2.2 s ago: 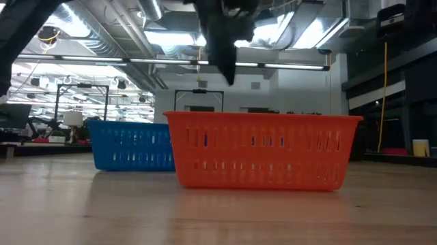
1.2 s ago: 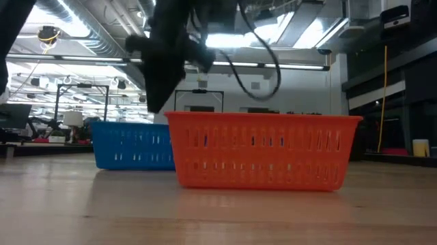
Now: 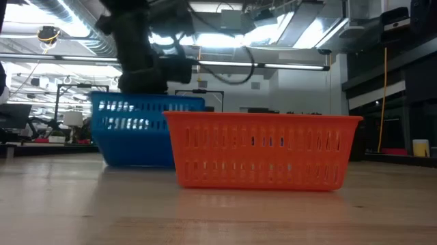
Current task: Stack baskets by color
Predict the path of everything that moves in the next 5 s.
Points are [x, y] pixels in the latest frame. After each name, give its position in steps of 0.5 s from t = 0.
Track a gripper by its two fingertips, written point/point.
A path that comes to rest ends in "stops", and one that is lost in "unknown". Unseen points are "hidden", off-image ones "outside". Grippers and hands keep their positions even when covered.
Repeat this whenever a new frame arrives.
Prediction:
blue plastic basket: [148, 131] [145, 137] [142, 143] [146, 142] [156, 136] [166, 131] [209, 117] [252, 104] [276, 99] [272, 106] [269, 113]
orange plastic basket: [262, 150] [265, 150] [268, 150] [270, 150] stops
robot's left gripper: [167, 138]/[166, 139] [181, 130]/[181, 129] [163, 121]/[162, 121] [164, 127]/[164, 127] [160, 139]/[159, 139] [182, 137]/[181, 137] [258, 68]/[258, 68] [277, 100]/[277, 100] [281, 98]/[281, 98] [277, 107]/[277, 107] [271, 109]/[271, 110]

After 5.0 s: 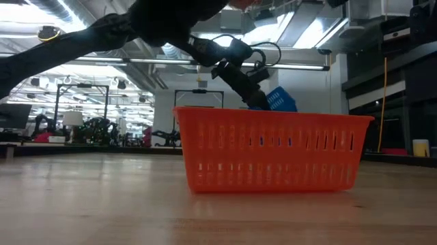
blue plastic basket: [269, 113] hidden hidden hidden hidden hidden hidden [279, 145] stops
orange plastic basket: [272, 150] [272, 150] [272, 150] [272, 150] [272, 150] [270, 144] [254, 105] [239, 82] [227, 97] [225, 122] [224, 131]
robot's left gripper: [271, 109]/[272, 109] [272, 109]/[274, 111] [235, 88]/[236, 87] [231, 100]/[233, 96] [241, 108]/[245, 103] [235, 137]/[240, 135] [223, 155]/[223, 155] [236, 78]/[236, 78] [221, 98]/[221, 98] [215, 123]/[215, 123] [215, 126]/[215, 126]

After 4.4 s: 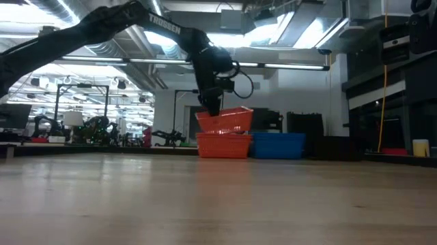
orange plastic basket: [225, 121] [224, 130] [223, 139] [223, 142] stops
robot's left gripper: [217, 122]/[217, 122] [214, 126]/[214, 126] [216, 122]/[217, 123] [234, 122]/[235, 121] [222, 150]/[223, 150] [225, 148]/[226, 148] [225, 125]/[226, 126] [215, 126]/[216, 126] [209, 137]/[210, 137] [205, 139]/[206, 140] [222, 115]/[223, 115]

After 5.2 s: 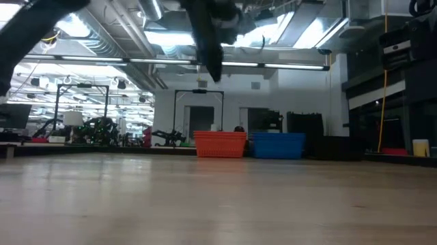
robot's left gripper: [221, 87]/[222, 86] [181, 46]/[180, 43] [169, 45]/[167, 39] [152, 68]/[148, 63] [124, 67]/[119, 61] [111, 78]/[106, 74] stops
robot's right gripper: outside outside/[424, 20] outside/[405, 35] outside/[406, 39] outside/[406, 40] [435, 41]/[396, 55] [412, 36]/[381, 49] [403, 55]/[374, 63] [433, 29]/[397, 40] stops

